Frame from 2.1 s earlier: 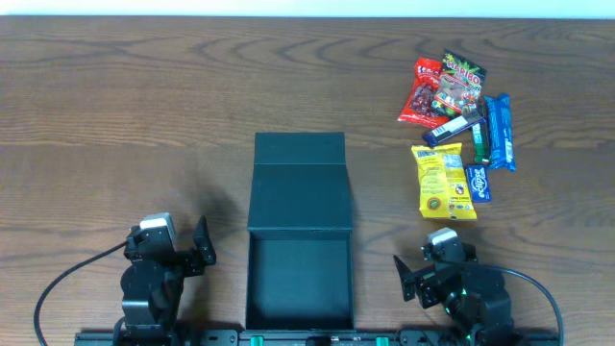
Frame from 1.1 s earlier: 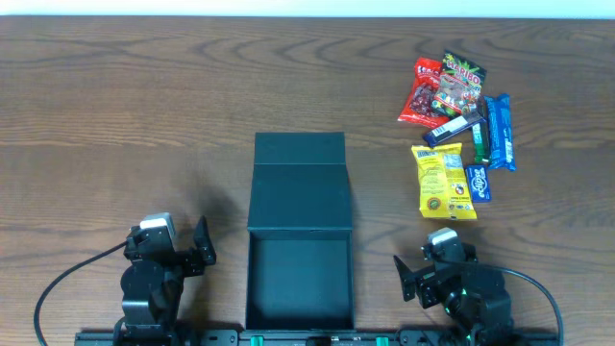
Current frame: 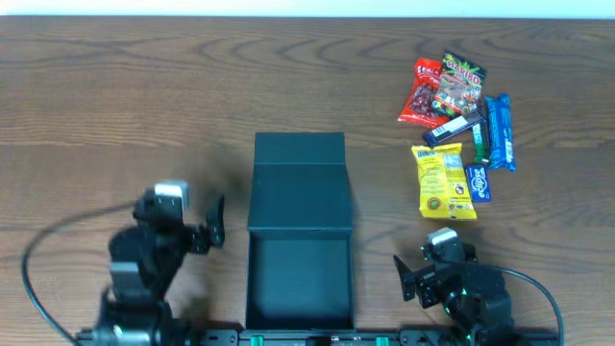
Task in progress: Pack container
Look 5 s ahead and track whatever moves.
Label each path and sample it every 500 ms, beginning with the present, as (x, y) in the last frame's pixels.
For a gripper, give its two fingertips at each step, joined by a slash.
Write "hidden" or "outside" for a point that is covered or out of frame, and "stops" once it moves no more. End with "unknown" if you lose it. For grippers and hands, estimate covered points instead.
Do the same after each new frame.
dark green box with open lid: (300, 233) (300, 233) (300, 233) (300, 233) (300, 218) (299, 181) (299, 145) (302, 123) stops
robot's left gripper: (172, 192)/(221, 199) (238, 144)/(284, 164) (241, 193)/(286, 198) (224, 253)/(273, 252) (242, 265)/(275, 262) (260, 241)/(261, 241) (236, 162)/(237, 162) (259, 130)/(260, 130) (262, 138)/(263, 138) (244, 126)/(286, 125) (208, 45)/(254, 43)
robot's right gripper: (396, 258)/(440, 240) (396, 258)/(440, 239) (396, 258)/(440, 239) (396, 258)/(440, 239) (396, 258)/(440, 239) (396, 258)/(440, 239) (396, 258)/(440, 239) (396, 258)/(440, 239) (396, 258)/(440, 239) (396, 258)/(440, 239) (396, 228)/(444, 209)

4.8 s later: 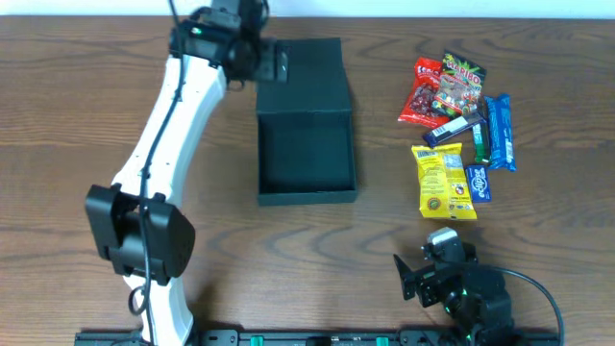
Haribo candy bag: (459, 85) (459, 85) (459, 85) (459, 85) (459, 85) (459, 86) (457, 79) (434, 85) (380, 114) (326, 144) (293, 161)
robot's left gripper: (240, 61)/(286, 62) (192, 40)/(238, 35) (198, 24)/(244, 19) (206, 17)/(253, 14) (206, 23)/(253, 20) (206, 27)/(252, 24) (206, 27)/(252, 24) (202, 29)/(249, 26) (133, 54)/(179, 42) (108, 70)/(153, 55) (110, 74)/(154, 58)
robot's right gripper: (396, 258)/(440, 239) (423, 207)/(466, 181) (452, 141)/(499, 147) (448, 29)/(495, 32) (419, 77)/(459, 74) (436, 87)/(460, 84) (451, 84)/(451, 84) (428, 35)/(428, 35) (337, 86)/(337, 86) (293, 144)/(293, 144) (278, 153)/(301, 146)

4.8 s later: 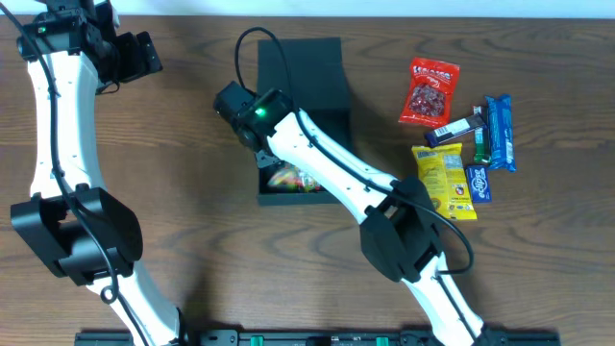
Haribo candy bag: (293, 161) (294, 160) (294, 160) (289, 165) (283, 169) stops
red candy bag: (429, 92) (429, 92) (429, 92) (429, 92) (429, 92) (429, 92) (429, 92) (428, 91) (422, 86) (390, 81) (327, 126)
robot's left gripper: (109, 74)/(154, 58) (111, 79)/(156, 63) (144, 73)/(189, 64) (145, 73)/(190, 64) (145, 73)/(190, 64) (146, 75)/(191, 66) (146, 75)/(191, 66) (146, 75)/(191, 66) (146, 75)/(191, 66) (144, 75)/(189, 66) (131, 75)/(176, 66)
robot's right gripper: (281, 153)/(299, 148) (309, 135)/(309, 135) (325, 155)/(325, 155) (311, 155)/(311, 155) (316, 138)/(316, 138) (404, 85)/(404, 85) (414, 81)/(446, 89) (415, 92)/(427, 95) (420, 87)/(420, 87) (380, 82)/(380, 82) (314, 132)/(314, 132)

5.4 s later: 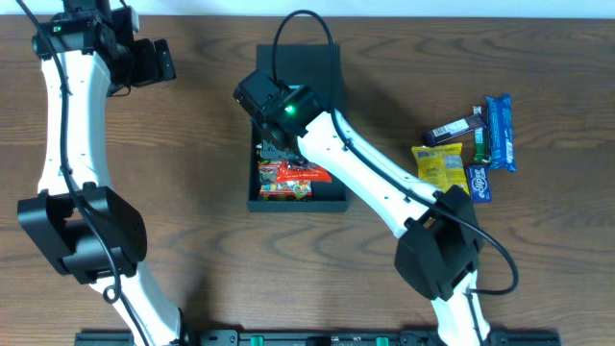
red candy bag: (301, 146) (288, 162) (280, 165) (280, 165) (280, 165) (280, 165) (279, 165) (277, 164) stops
robot's right gripper: (292, 148)/(292, 148) (281, 162)/(281, 162) (261, 163)/(288, 162) (274, 157)/(274, 157) (272, 170)/(272, 170) (298, 145)/(298, 145) (301, 175)/(301, 175) (290, 175)/(290, 175) (314, 161)/(314, 161) (431, 128)/(431, 128) (423, 168)/(449, 165)

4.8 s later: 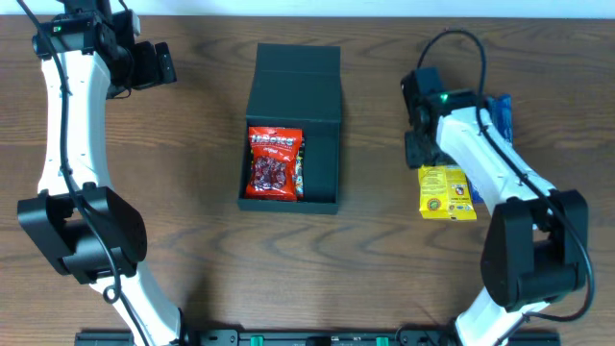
yellow snack bag: (444, 182) (444, 182) (447, 179) (375, 147) (308, 136) (284, 156) (277, 163) (276, 163) (272, 163) (266, 162) (264, 161)
robot's left gripper: (126, 80)/(171, 70) (126, 80)/(171, 70) (126, 80)/(171, 70) (126, 80)/(171, 70) (109, 82)/(155, 70) (107, 83)/(152, 71) (108, 85)/(153, 73) (108, 86)/(153, 74) (109, 86)/(154, 74) (111, 86)/(155, 74) (127, 101)/(169, 88)
robot's right gripper: (424, 160)/(449, 158) (419, 171)/(445, 169) (435, 172)/(435, 172) (406, 117)/(406, 117) (299, 127)/(299, 127) (273, 142)/(273, 142) (266, 147)/(266, 147) (256, 135)/(268, 132) (276, 152)/(276, 152) (256, 165)/(256, 165) (272, 151)/(272, 151)

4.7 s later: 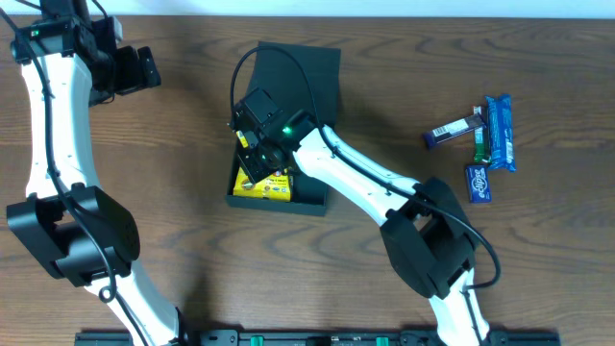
dark green box with open lid: (287, 131) (287, 131) (288, 130) (299, 129) (306, 129) stops
red candy bag: (265, 162) (265, 162) (266, 162) (281, 163) (290, 163) stops
yellow snack bag: (264, 161) (264, 161) (265, 161) (283, 163) (294, 163) stops
robot's left gripper: (111, 87)/(156, 75) (161, 127)/(197, 115) (228, 154)/(229, 153) (258, 174)/(259, 174) (258, 159)/(258, 159) (257, 156)/(258, 156) (253, 163)/(253, 163) (250, 154)/(251, 154) stops
robot's right gripper: (251, 168)/(251, 168) (315, 136)/(315, 136) (365, 137)/(365, 137) (381, 141)/(381, 141) (373, 156)/(373, 156) (355, 178)/(355, 178) (405, 129)/(405, 129) (507, 116)/(529, 120) (492, 119)/(516, 123) (484, 124)/(506, 127) (488, 124)/(504, 127)

